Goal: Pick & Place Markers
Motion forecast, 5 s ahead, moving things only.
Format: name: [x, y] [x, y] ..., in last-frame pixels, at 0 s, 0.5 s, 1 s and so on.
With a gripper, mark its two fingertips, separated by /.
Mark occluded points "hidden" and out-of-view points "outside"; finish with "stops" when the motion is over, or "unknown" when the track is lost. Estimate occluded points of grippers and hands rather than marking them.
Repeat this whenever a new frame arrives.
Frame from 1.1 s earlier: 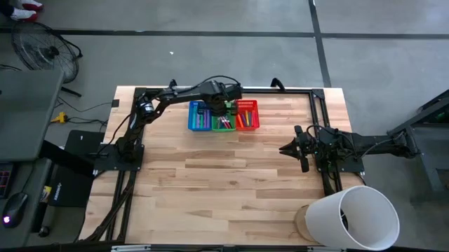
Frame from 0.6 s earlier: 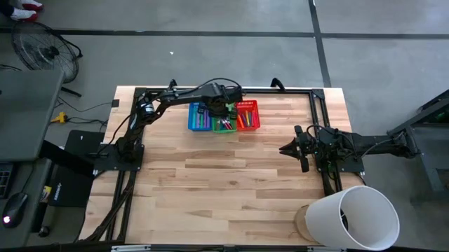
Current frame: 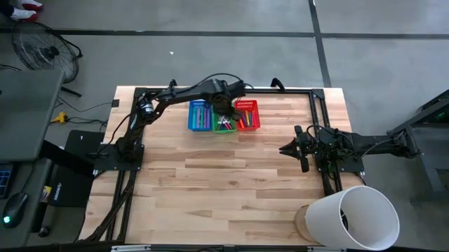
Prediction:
robot's left gripper: [225, 115]/[228, 117] [249, 112]/[253, 115] [266, 135]/[269, 139] [254, 132]/[256, 136] [232, 144]/[232, 149] [210, 143]/[210, 148] [193, 143]/[193, 147] [188, 145]/[188, 150] [178, 147]/[177, 152] stops

